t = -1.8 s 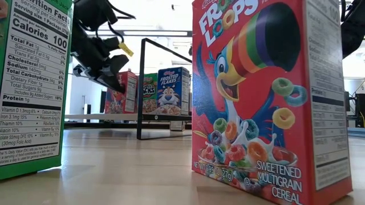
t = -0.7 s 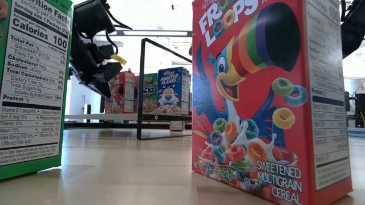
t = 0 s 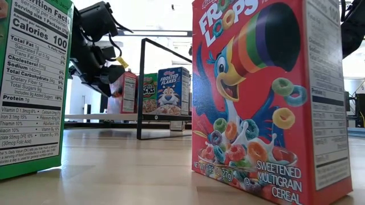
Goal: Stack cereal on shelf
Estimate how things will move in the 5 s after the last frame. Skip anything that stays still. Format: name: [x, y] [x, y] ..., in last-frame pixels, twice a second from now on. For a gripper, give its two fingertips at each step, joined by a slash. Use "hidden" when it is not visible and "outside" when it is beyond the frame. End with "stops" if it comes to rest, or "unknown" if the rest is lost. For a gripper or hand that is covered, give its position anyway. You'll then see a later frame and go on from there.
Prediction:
robot's left gripper: [111, 95]/[111, 95] [111, 103]/[111, 103] [112, 106]/[112, 106] [113, 103]/[113, 103] [112, 101]/[112, 101] [115, 99]/[115, 99] [115, 100]/[115, 100] [119, 98]/[119, 98] [118, 96]/[118, 96] [116, 84]/[116, 84] [123, 71]/[123, 71]
robot's right gripper: [226, 69]/[226, 69] [226, 69]/[226, 69] [226, 70]/[226, 70] [226, 70]/[226, 70] [226, 70]/[226, 70] [226, 70]/[226, 70] [226, 70]/[226, 70] [226, 70]/[226, 70] [226, 70]/[226, 70] [223, 72]/[223, 72] [221, 77]/[223, 81]

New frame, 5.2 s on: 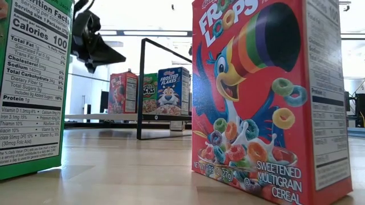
green Apple Jacks cereal box: hidden hidden hidden hidden hidden hidden hidden [191, 53] [182, 62] [166, 78] [151, 94]
robot's left gripper: [126, 59]/[126, 59] [127, 60]/[127, 60] [126, 63]/[126, 63] [126, 63]/[126, 63] [125, 64]/[125, 64] [125, 64]/[125, 64] [125, 64]/[125, 64] [125, 64]/[125, 64] [125, 64]/[125, 64] [123, 62]/[123, 62] [123, 50]/[123, 50]
robot's right gripper: [229, 65]/[234, 73] [238, 70]/[256, 83] [228, 78]/[250, 88] [243, 77]/[261, 81] [238, 74]/[256, 81] [244, 89]/[262, 94] [244, 92]/[253, 94] [216, 46]/[224, 54] [189, 51]/[195, 59] [169, 58]/[175, 66] [151, 64]/[157, 71]

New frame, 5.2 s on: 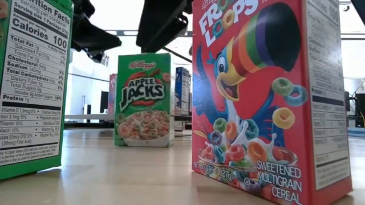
green Apple Jacks cereal box: [144, 100] [145, 100] [145, 100] [145, 100] [145, 100] [145, 100] [143, 100] [128, 83] [90, 46] [104, 54] [123, 79]
robot's left gripper: [120, 41]/[119, 39] [113, 11]/[111, 8] outside [122, 28]/[103, 8] [154, 58]/[143, 48] [153, 64]/[142, 54] [144, 65]/[134, 58] [137, 56]/[125, 49] [92, 19]/[76, 10] [106, 31]/[95, 29] [126, 56]/[117, 56]
robot's right gripper: [138, 57]/[146, 66] [156, 23]/[157, 29] [169, 34]/[169, 34] [203, 41]/[203, 41] [215, 49]/[215, 49] stops

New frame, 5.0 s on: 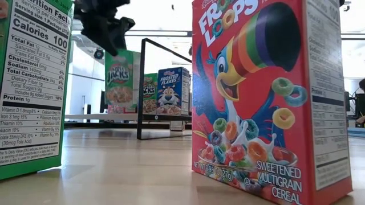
green Apple Jacks cereal box: [123, 79] [130, 87] [124, 89] [124, 89] [124, 89] [124, 89] [124, 89] [126, 90] [130, 90] [133, 90] [134, 91]
robot's left gripper: [126, 56]/[117, 56] [133, 63]/[123, 64] [134, 63]/[123, 65] [133, 44]/[125, 43] [121, 50]/[121, 50] [110, 75]/[110, 75] [114, 79]/[114, 79] [117, 97]/[117, 97] [124, 103]/[124, 103] [122, 95]/[122, 95] [108, 93]/[108, 93]
robot's right gripper: [214, 48]/[214, 48] [214, 49]/[214, 49] [214, 49]/[214, 49] [213, 46]/[213, 46] [210, 65]/[210, 65] [188, 72]/[188, 72] [214, 64]/[214, 64] [219, 84]/[219, 84] [219, 88]/[219, 88] [219, 89]/[219, 89] [220, 91]/[220, 91]

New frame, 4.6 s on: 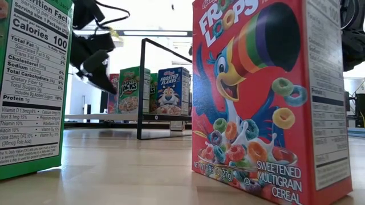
robot's left gripper: [116, 93]/[116, 93] [107, 93]/[107, 93] [107, 92]/[107, 92] [104, 94]/[104, 94] [107, 97]/[107, 97] [110, 95]/[110, 95] [111, 96]/[111, 96] [115, 91]/[115, 91] [125, 63]/[125, 63] [148, 69]/[148, 69] [139, 74]/[139, 74]

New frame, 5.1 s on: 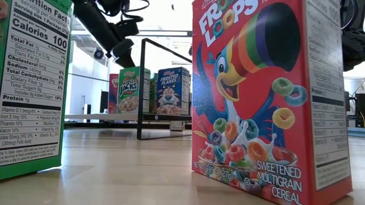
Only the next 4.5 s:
robot's left gripper: [137, 73]/[137, 73] [115, 68]/[115, 68] [109, 82]/[109, 82] [112, 83]/[112, 83] [110, 74]/[110, 74] [134, 54]/[134, 54] [150, 76]/[150, 76] [150, 84]/[150, 84] [148, 81]/[148, 81] [141, 54]/[141, 54]
robot's right gripper: [220, 92]/[220, 92] [220, 92]/[220, 92] [220, 92]/[220, 92] [220, 92]/[220, 92] [199, 70]/[199, 70] [198, 50]/[198, 50] [202, 54]/[202, 54] [203, 55]/[203, 55] stops

